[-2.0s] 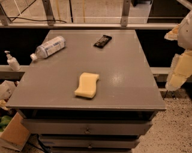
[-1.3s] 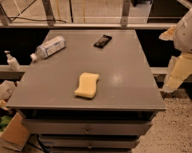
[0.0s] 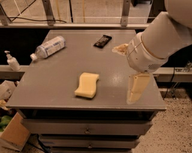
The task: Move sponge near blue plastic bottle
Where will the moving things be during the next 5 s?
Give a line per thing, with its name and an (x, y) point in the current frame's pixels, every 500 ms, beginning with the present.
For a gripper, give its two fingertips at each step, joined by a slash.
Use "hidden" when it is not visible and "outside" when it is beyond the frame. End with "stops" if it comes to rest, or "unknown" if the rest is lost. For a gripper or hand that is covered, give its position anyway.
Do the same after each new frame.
yellow sponge: (87, 85) (87, 85) (87, 85) (87, 85) (87, 85) (87, 85) (87, 85) (86, 86) (85, 85) (86, 81) (88, 73)
robot gripper: (112, 50)/(130, 103) (105, 52)/(126, 102) (91, 55)/(116, 100) (87, 57)/(113, 98) (87, 59)/(113, 96) (85, 62)/(109, 97) (84, 66)/(104, 96) (88, 74)/(98, 89) (89, 74)/(96, 86) (91, 70)/(96, 82) (95, 62)/(100, 75)

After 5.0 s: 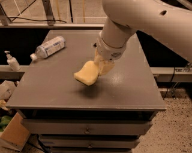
yellow sponge: (88, 73) (88, 72) (84, 67) (79, 59) (75, 53) (72, 49) (68, 46) (66, 47) (65, 48) (63, 50) (62, 50)
robot gripper: (95, 62)/(100, 75) (94, 62)/(99, 74) (90, 58)/(95, 69) (85, 51)/(90, 62) (82, 46)/(86, 56) (79, 43)/(82, 52) (75, 40)/(78, 49) (74, 42)/(76, 51) (72, 43)/(75, 52) (70, 44)/(73, 53) (69, 44)/(72, 53)

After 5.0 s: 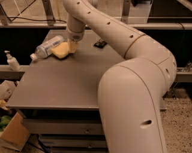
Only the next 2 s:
robot gripper: (69, 44)/(72, 53) (69, 40)/(72, 57) (69, 36)/(73, 61) (78, 33)/(81, 58) (92, 29)/(92, 53)

